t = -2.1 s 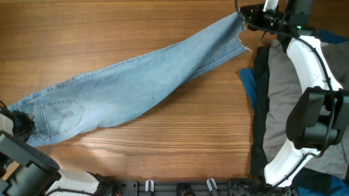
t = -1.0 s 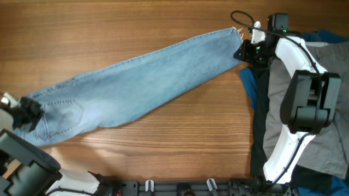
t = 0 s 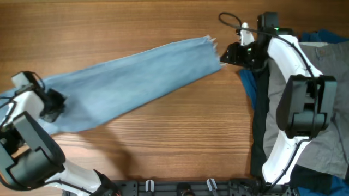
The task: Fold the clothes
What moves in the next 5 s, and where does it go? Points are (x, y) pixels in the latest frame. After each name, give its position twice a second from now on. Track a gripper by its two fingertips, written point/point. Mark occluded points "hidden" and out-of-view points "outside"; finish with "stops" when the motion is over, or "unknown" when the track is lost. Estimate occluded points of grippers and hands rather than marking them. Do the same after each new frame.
light blue jeans: (106, 91) (107, 91) (108, 91) (113, 90) (121, 87) (130, 84) (134, 83) (136, 83) (140, 82) (147, 83) (147, 86)
robot's left gripper: (63, 108)/(63, 108) (53, 98)/(57, 94) (45, 78)/(53, 73) (42, 80)/(49, 75) (44, 83)/(52, 77) (44, 85)/(53, 79) (50, 84)/(59, 78) (73, 96)/(86, 84) (71, 98)/(86, 86) (76, 113)/(94, 97) (91, 97)/(99, 91)
robot's right gripper: (221, 60)/(230, 62) (207, 49)/(221, 49) (197, 63)/(198, 63) (258, 29)/(258, 29) (166, 34)/(167, 34) (96, 70)/(98, 68) (121, 76)/(129, 72) (186, 85)/(188, 85) (201, 83)/(203, 83) (173, 82)/(175, 82) (166, 94)/(169, 95)

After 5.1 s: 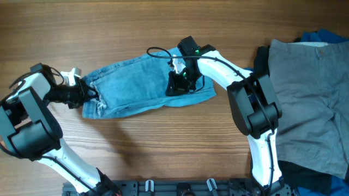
light blue jeans: (147, 87) (147, 92) (146, 96) (144, 97) (153, 92) (167, 93) (169, 93) (170, 93) (171, 94) (171, 92) (168, 81)
robot's left gripper: (99, 96)/(100, 95) (79, 90)/(80, 90) (105, 82)/(106, 81) (98, 81)/(99, 81) (122, 73)/(123, 73) (150, 76)/(151, 76) (162, 76)/(187, 76) (150, 88)/(153, 87) (148, 107)/(156, 106) (147, 121)/(148, 121) (128, 80)/(136, 73)
robot's right gripper: (166, 94)/(169, 95) (167, 90)/(169, 90) (148, 89)/(149, 89) (141, 98)/(142, 98) (180, 84)/(181, 84) (191, 89)/(192, 89) (222, 63)/(225, 64) (180, 89)/(181, 88) (182, 97)/(184, 98) (182, 81)/(184, 81) (190, 71)/(191, 71)

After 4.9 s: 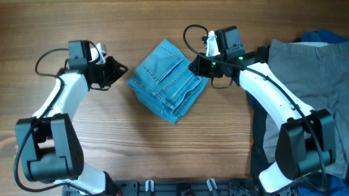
light blue jeans: (168, 81) (168, 81) (170, 81) (171, 82) (174, 90) (85, 57) (74, 63) (68, 56) stops
robot's left gripper: (125, 71)/(128, 69) (131, 109)/(146, 94) (152, 100)/(159, 88) (151, 87)/(161, 77) (155, 92)/(157, 91) (77, 60)/(78, 58) (63, 78)/(63, 75) (69, 84)/(70, 63) (56, 84)/(81, 75) (68, 85)/(105, 94) (68, 86)/(104, 94)
robot's right gripper: (190, 68)/(191, 68) (186, 83)/(186, 83) (186, 84)/(186, 85) (185, 86)/(186, 86) (188, 89)/(188, 90) (193, 74)/(193, 74) (195, 73)/(196, 73) (196, 75)/(197, 75) (206, 67)/(207, 67) (218, 65)/(246, 63) (211, 69)/(238, 67)

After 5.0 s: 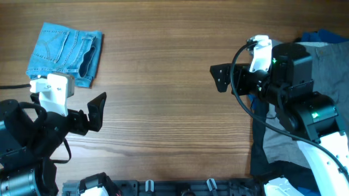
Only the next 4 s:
robot's left gripper: (68, 86)/(104, 94) (68, 86)/(104, 94) (68, 86)/(104, 94) (68, 86)/(104, 94) (68, 86)/(104, 94) (81, 88)/(118, 100) (101, 102)/(129, 110) stops
robot's right gripper: (211, 69)/(238, 67) (236, 85)/(271, 66) (225, 114)/(253, 100) (223, 112)/(249, 100) stops

